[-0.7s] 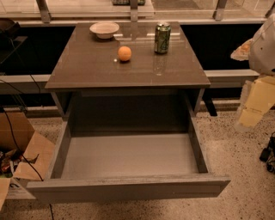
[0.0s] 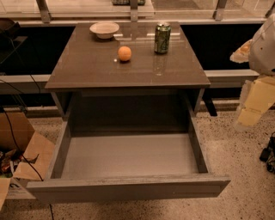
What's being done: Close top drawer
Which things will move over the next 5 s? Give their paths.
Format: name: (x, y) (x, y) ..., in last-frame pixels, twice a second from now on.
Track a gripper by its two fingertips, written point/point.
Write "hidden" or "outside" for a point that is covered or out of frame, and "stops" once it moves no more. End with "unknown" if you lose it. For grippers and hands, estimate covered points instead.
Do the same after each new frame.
grey top drawer: (128, 146) (128, 146) (128, 146) (128, 146) (128, 146) (128, 146) (128, 145) (128, 142) (128, 137) (128, 133) (128, 130)
white robot gripper with yellow fingers: (232, 58)/(240, 128) (216, 93)/(220, 124) (202, 136)/(204, 148) (192, 170)/(193, 176) (190, 176)/(190, 182) (188, 192)/(189, 198) (189, 197)/(190, 203) (188, 195)/(189, 201) (187, 189)/(188, 196) (184, 180)/(185, 186) (181, 173)/(182, 178)

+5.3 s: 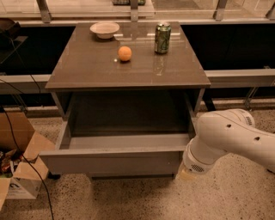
grey top drawer: (128, 128) (128, 126) (128, 123) (128, 121) (128, 118) (127, 111) (127, 108) (127, 107) (127, 106) (127, 104) (127, 102)
white robot gripper with yellow fingers: (180, 172)/(180, 177) (176, 162)/(177, 167) (175, 155)/(175, 160) (174, 150)/(174, 155) (171, 144)/(170, 149) (177, 127)/(170, 162) (176, 123)/(167, 158) (169, 125)/(164, 146) (163, 126)/(161, 134) (162, 124)/(161, 130) (162, 122)/(161, 126)

